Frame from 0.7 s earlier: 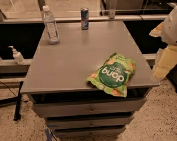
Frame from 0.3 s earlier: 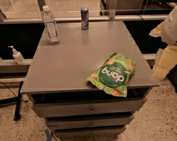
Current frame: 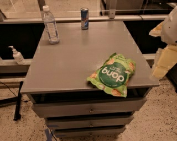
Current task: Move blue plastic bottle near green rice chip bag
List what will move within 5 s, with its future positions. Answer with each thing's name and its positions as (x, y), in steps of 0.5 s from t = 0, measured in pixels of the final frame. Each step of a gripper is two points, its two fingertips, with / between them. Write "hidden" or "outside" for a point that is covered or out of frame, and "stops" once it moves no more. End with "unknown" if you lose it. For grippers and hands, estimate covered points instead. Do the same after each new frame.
robot gripper: (153, 78)/(150, 34) (143, 75)/(143, 33) (118, 67)/(123, 29) (86, 55)/(97, 23) (74, 51)/(87, 21) (71, 48)/(84, 20) (66, 43)/(80, 19) (61, 39)/(74, 17) (53, 35)/(66, 16) (48, 33)/(61, 15) (48, 32)/(59, 17)

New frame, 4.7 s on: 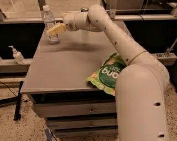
clear plastic bottle with blue label: (51, 26) (52, 26) (53, 25) (58, 25) (74, 26) (90, 30) (101, 44) (103, 46) (104, 46) (104, 46) (106, 45)
robot gripper: (48, 33)/(61, 15) (49, 31)/(59, 17) (49, 29)/(57, 19) (55, 28)/(61, 20) (69, 30)/(76, 21) (85, 35)/(92, 26) (95, 48)/(104, 39) (97, 51)/(106, 41) (97, 51)/(107, 42) (98, 51)/(107, 42) (100, 52)/(111, 42)

